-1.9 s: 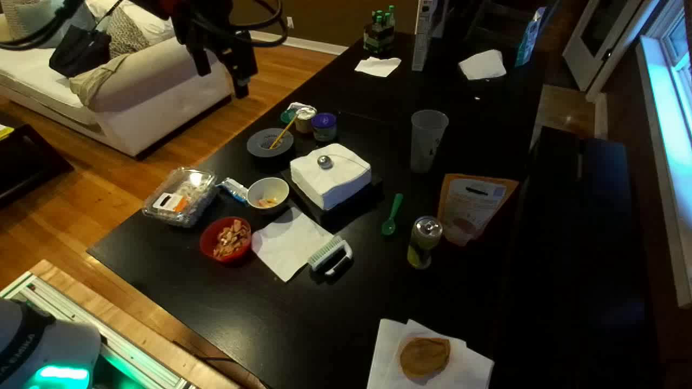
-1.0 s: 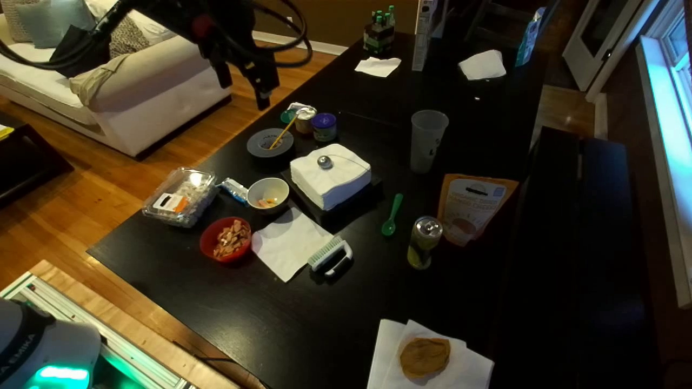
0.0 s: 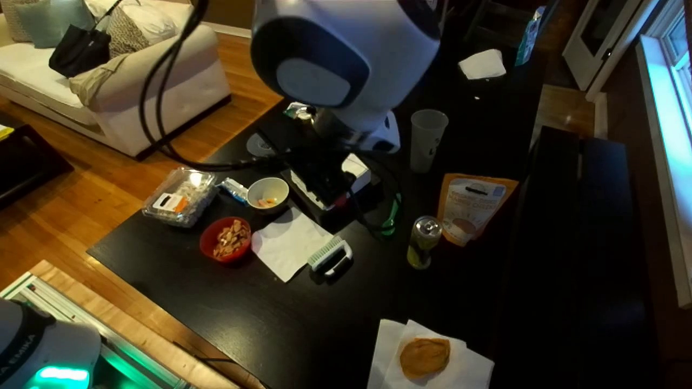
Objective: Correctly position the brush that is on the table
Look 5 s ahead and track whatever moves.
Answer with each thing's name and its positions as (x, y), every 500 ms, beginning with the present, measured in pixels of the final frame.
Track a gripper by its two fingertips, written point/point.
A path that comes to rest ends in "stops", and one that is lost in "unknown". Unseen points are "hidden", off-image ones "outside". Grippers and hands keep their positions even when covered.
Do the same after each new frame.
gripper: (319, 200)/(288, 167) (330, 200)/(302, 168) (367, 222)/(339, 191) (354, 256)/(331, 221) (357, 269)/(336, 236) (364, 272)/(344, 240) (364, 272)/(344, 241) (370, 276)/(349, 246) (370, 287)/(346, 259) (367, 290)/(340, 264) (359, 288)/(332, 262)

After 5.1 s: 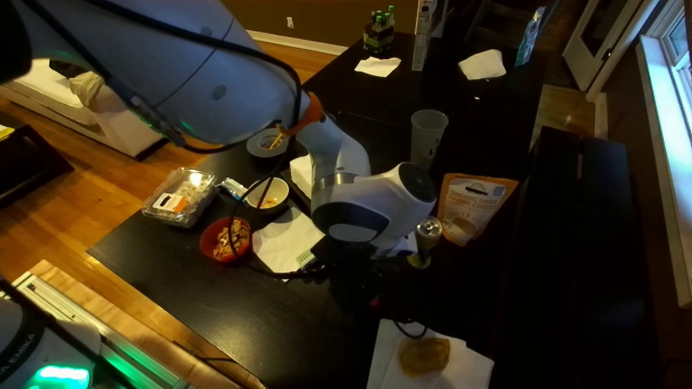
white scrub brush: (319, 252) (319, 252) (319, 252) (320, 252) (320, 253) (322, 254) (323, 256) hidden hidden (350, 274) (345, 278)
gripper: (354, 287)/(328, 261) (348, 286)/(323, 258) (348, 285)/(324, 256) (349, 288)/(326, 259) (351, 288)/(329, 261) (346, 278)/(336, 266) (344, 273)/(338, 266) (346, 266)/(340, 259) (363, 269)/(356, 263) (369, 290)/(363, 284) (379, 277)/(372, 274)

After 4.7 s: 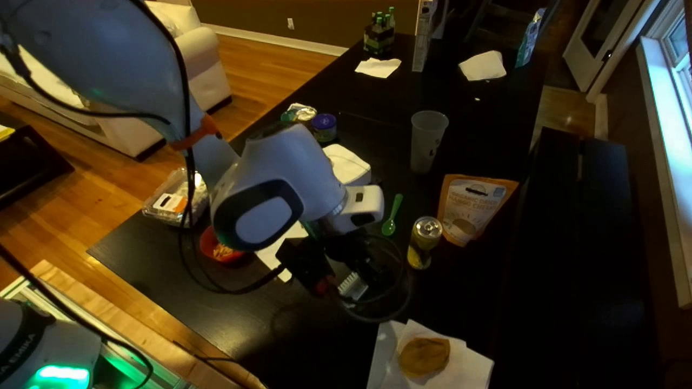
white scrub brush: (356, 281) (336, 276) (335, 276) (334, 277) (335, 278) (345, 276) (351, 277) (357, 283) (366, 286) stops
gripper: (382, 290)/(375, 285) (365, 273)/(358, 270) (366, 276)/(359, 273) (357, 260)/(352, 260) (352, 267)/(349, 269) (362, 264)/(360, 267) (366, 263)/(363, 266) (365, 267)/(362, 270) (365, 262)/(357, 270) (364, 255)/(353, 268) (366, 250)/(353, 265)

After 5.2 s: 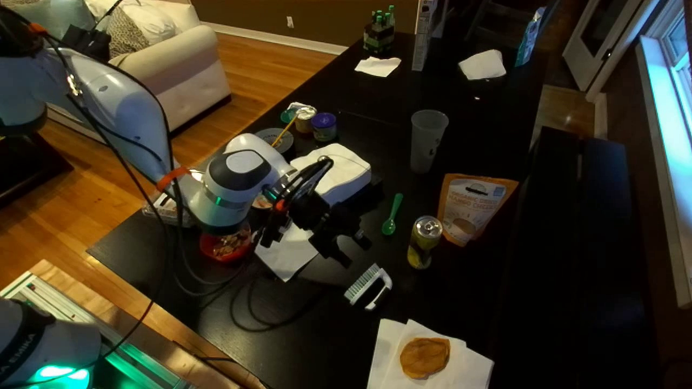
gripper: (367, 246)/(350, 263) (377, 244)/(349, 260) (388, 257)/(352, 269) (370, 259)/(330, 263) (341, 256)/(301, 251) (332, 253)/(292, 245) (339, 258)/(300, 246) (361, 276)/(324, 257) (375, 285)/(340, 264) (394, 295)/(360, 274) (402, 304)/(370, 283)

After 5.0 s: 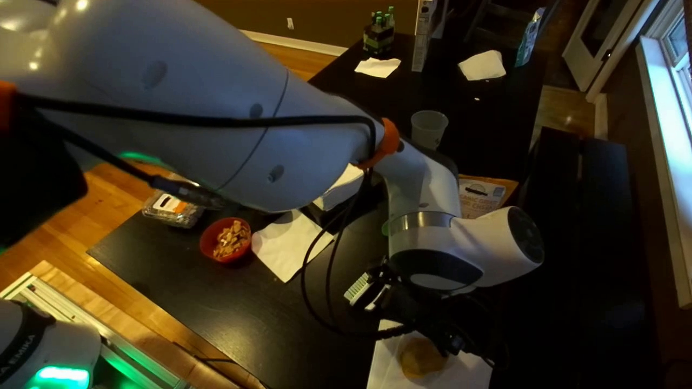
white scrub brush: (368, 286) (368, 286) (368, 286) (367, 286) (366, 286) (365, 285) (366, 286) (366, 287) (366, 283) (371, 267) (378, 267)
gripper: (402, 304)/(370, 283) (403, 305)/(371, 284) (402, 305)/(370, 284) (405, 311)/(374, 289) (402, 313)/(372, 291) (401, 313)/(370, 291) (400, 311)/(373, 293) (390, 302)/(379, 295) (381, 296)/(374, 292) (394, 271)/(385, 268) (410, 258)/(400, 257)

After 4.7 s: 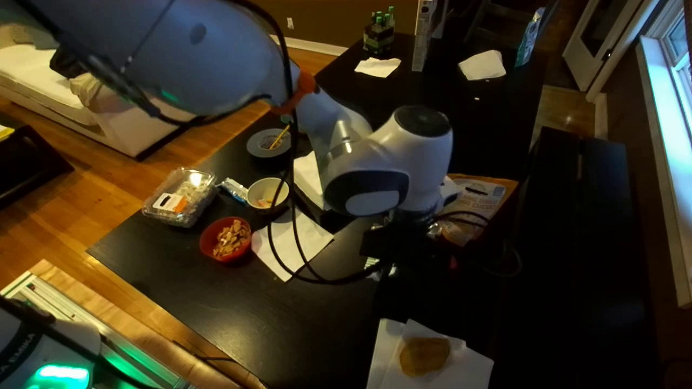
white scrub brush: (378, 259) (377, 274) (360, 278) (342, 281) (326, 282) (326, 280) (331, 288) (334, 292) (341, 292) (348, 292) (353, 294)
gripper: (404, 261)/(395, 259) (407, 265)/(397, 265) (398, 278)/(388, 279) (350, 268)/(341, 270) (350, 271)/(341, 272) (348, 267)/(342, 268) (347, 283)/(343, 285) (346, 281)/(344, 283) (352, 274)/(349, 276) (361, 280)/(358, 283) (364, 280)/(361, 283)

